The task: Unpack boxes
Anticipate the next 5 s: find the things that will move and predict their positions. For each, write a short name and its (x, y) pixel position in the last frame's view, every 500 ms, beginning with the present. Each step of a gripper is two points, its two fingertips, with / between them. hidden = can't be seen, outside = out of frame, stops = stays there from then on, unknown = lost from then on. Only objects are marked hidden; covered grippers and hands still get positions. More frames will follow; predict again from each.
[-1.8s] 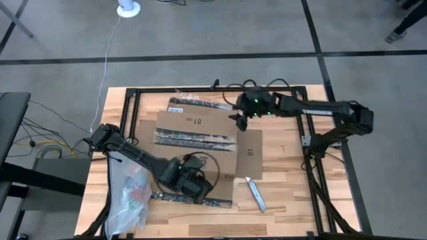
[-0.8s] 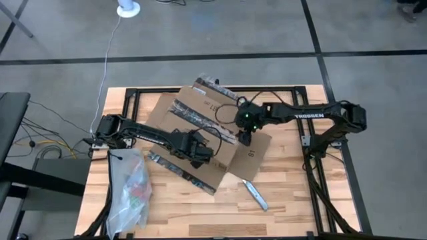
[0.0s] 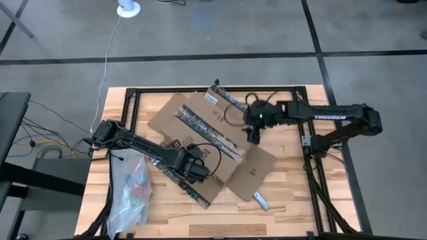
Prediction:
cardboard box: (209, 144) (215, 149) (216, 152) (216, 154) (216, 155) (219, 147) (221, 137) (219, 136) (217, 139) (215, 144) (214, 148)
silver utility knife: (256, 195) (256, 195) (257, 210) (256, 217) stops
left gripper: (187, 175)/(192, 167) (189, 170)/(193, 162) (190, 153)/(193, 145) (190, 155)/(193, 146) (189, 176)/(193, 167) (186, 179)/(191, 171) (187, 172)/(191, 164) (185, 177)/(190, 169) (181, 180)/(185, 172) (175, 176)/(180, 168) (171, 173)/(175, 165)
right gripper: (248, 134)/(247, 129) (252, 145)/(250, 139) (255, 158)/(253, 153) (259, 146)/(258, 141) (255, 126)/(254, 120) (255, 127)/(255, 122) (257, 134)/(257, 129) (260, 122)/(260, 116) (259, 120)/(259, 115) (258, 138)/(257, 132) (263, 145)/(262, 140)

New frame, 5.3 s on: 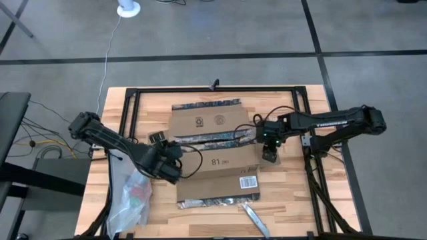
silver utility knife: (256, 221) (256, 221) (256, 221) (256, 221) (256, 221) (256, 221) (256, 220) (253, 187) (245, 168) (235, 154) (225, 141)
left gripper: (168, 171)/(173, 163) (179, 165)/(183, 153) (184, 170)/(188, 153) (181, 172)/(185, 155) (180, 173)/(184, 156) (180, 173)/(184, 157) (179, 173)/(183, 157) (186, 171)/(189, 154) (197, 166)/(200, 147) (207, 159)/(211, 140) (218, 153)/(223, 132)
right gripper: (266, 150)/(264, 145) (268, 176)/(262, 164) (266, 215)/(256, 201) (261, 229)/(249, 216) (258, 227)/(254, 218) (254, 225)/(259, 219) (253, 224)/(259, 218) (254, 191)/(252, 184) (246, 172)/(244, 164) (237, 158)/(236, 151) (228, 144)/(228, 137)

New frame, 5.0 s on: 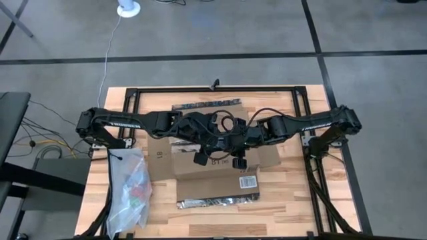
silver utility knife: (225, 141) (225, 141) (225, 141) (225, 141) (225, 140) (224, 139) (224, 139) (223, 139) (223, 137) (222, 133) (223, 125)
left gripper: (218, 153)/(223, 132) (218, 153)/(223, 133) (218, 153)/(223, 133) (217, 152)/(222, 134) (217, 147)/(220, 135) (217, 142)/(218, 135) (217, 142)/(218, 135) (217, 141)/(218, 135) (216, 140)/(218, 133) (214, 135)/(215, 128) (217, 127)/(217, 120)
right gripper: (228, 144)/(228, 137) (228, 144)/(228, 137) (228, 144)/(228, 137) (228, 144)/(228, 137) (228, 143)/(227, 137) (227, 143)/(226, 136) (227, 143)/(226, 135) (227, 147)/(225, 130) (234, 146)/(231, 129) (239, 144)/(238, 130) (237, 140)/(236, 127)

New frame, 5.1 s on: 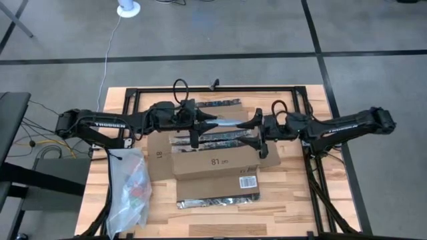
right gripper: (236, 139)/(236, 126) (240, 132)/(239, 120) (238, 126)/(238, 115) (230, 126)/(229, 114) (224, 127)/(223, 114) (224, 126)/(223, 113) (225, 125)/(224, 112) (224, 125)/(224, 112) (224, 126)/(224, 113) (222, 125)/(222, 113) (227, 122)/(227, 112)

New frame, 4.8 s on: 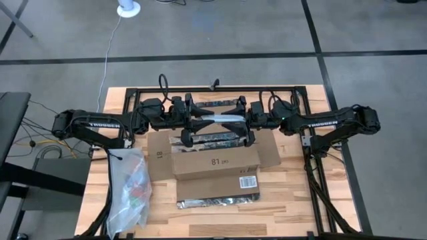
cardboard box: (214, 151) (214, 151) (214, 151) (212, 152) (205, 153) (200, 151) (201, 150) (201, 153) stops
silver utility knife: (222, 118) (238, 114) (254, 112) (266, 122) (262, 128) (260, 127) (256, 126) (255, 131) (252, 133) stops
left gripper: (216, 121)/(216, 113) (214, 126)/(213, 115) (211, 133)/(210, 122) (199, 147)/(199, 142) (183, 149)/(183, 145) (175, 149)/(175, 144) (176, 148)/(177, 144) (177, 149)/(177, 144) (183, 151)/(185, 145) (194, 162)/(196, 154) (202, 173)/(204, 166)
right gripper: (221, 124)/(220, 114) (236, 118)/(236, 109) (252, 116)/(253, 108) (263, 127)/(264, 119) (258, 133)/(259, 125) (257, 131)/(259, 123) (253, 130)/(255, 122) (252, 135)/(253, 127) (250, 138)/(250, 130) stops

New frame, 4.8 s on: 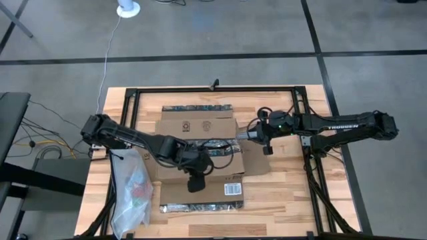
cardboard box: (199, 156) (199, 156) (208, 152) (222, 147) (227, 147) (232, 148) (237, 149) (237, 148) (238, 151) (227, 150) (220, 149)
silver utility knife: (250, 135) (250, 135) (254, 142) (260, 153) (262, 154) (264, 154) (266, 155) (266, 154) (268, 156) (258, 158) (252, 159)
left gripper: (202, 171)/(204, 164) (204, 177)/(205, 170) (206, 172)/(208, 166) (209, 162)/(210, 155) (210, 161)/(212, 154) (212, 160)/(213, 154) (213, 159)/(215, 153) (209, 159)/(211, 152) (206, 157)/(207, 151) (201, 155)/(202, 148) (197, 153)/(199, 147)
right gripper: (248, 139)/(248, 131) (248, 139)/(248, 131) (253, 146)/(251, 138) (262, 157)/(258, 150) (264, 157)/(259, 151) (266, 157)/(261, 152) (268, 157)/(262, 153) (268, 156)/(263, 151) (271, 159)/(266, 153) (260, 162)/(256, 155) (254, 163)/(250, 157)

